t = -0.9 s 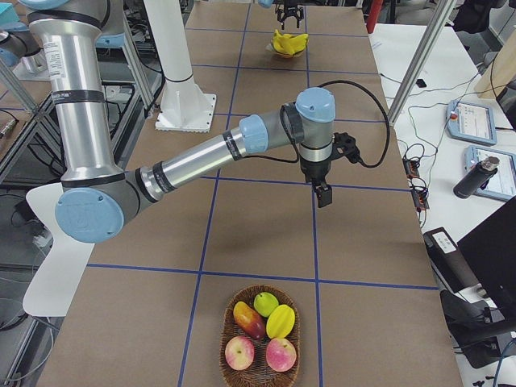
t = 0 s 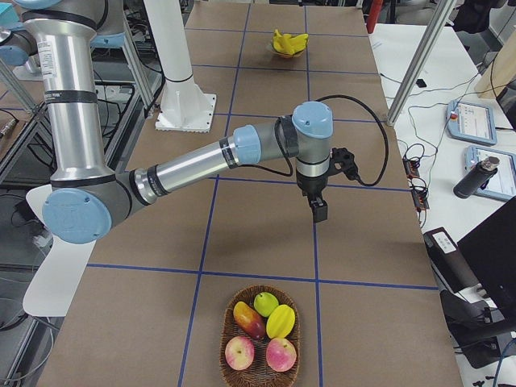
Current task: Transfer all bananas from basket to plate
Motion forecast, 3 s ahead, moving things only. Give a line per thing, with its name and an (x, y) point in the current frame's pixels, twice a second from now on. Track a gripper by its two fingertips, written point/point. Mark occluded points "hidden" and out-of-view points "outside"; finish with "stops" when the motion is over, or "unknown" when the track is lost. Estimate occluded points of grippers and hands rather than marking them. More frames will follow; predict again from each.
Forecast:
robot's left gripper: (307, 3)/(300, 9) outside/(295, 1) outside outside outside outside outside
robot's right gripper: (307, 196)/(317, 221) (302, 206)/(311, 231) (296, 216)/(303, 243) (285, 230)/(290, 257) (281, 239)/(286, 266) stops

